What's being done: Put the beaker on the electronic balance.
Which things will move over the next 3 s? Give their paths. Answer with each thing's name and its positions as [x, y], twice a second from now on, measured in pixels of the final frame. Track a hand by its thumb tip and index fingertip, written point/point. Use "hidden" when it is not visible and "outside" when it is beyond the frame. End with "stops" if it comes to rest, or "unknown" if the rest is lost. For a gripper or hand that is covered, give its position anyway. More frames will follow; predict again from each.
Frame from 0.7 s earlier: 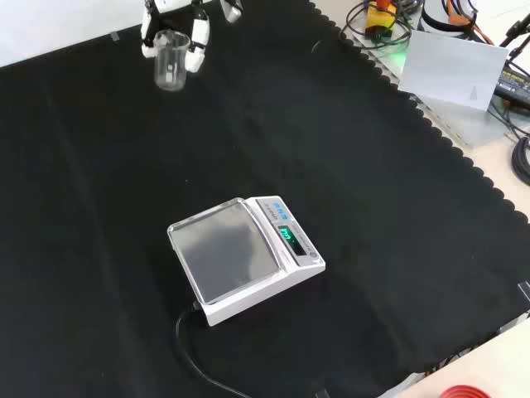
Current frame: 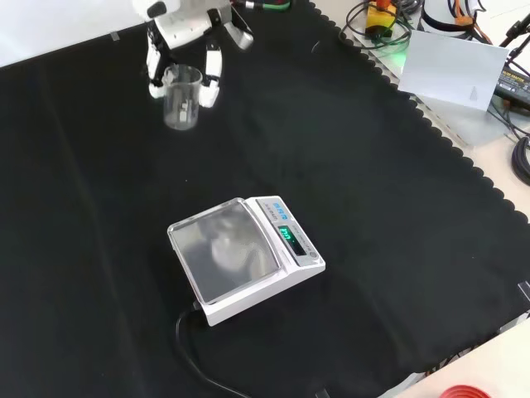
clear glass beaker: [181, 97] [194, 132] [208, 166] [219, 194] [223, 212] [223, 223] [219, 229]
white robot hand: [205, 102]/[157, 92] [219, 136]/[169, 131] [234, 169]/[183, 170] [244, 195]/[194, 200] [247, 211]/[198, 218] [247, 217]/[195, 228] [243, 216]/[187, 230]

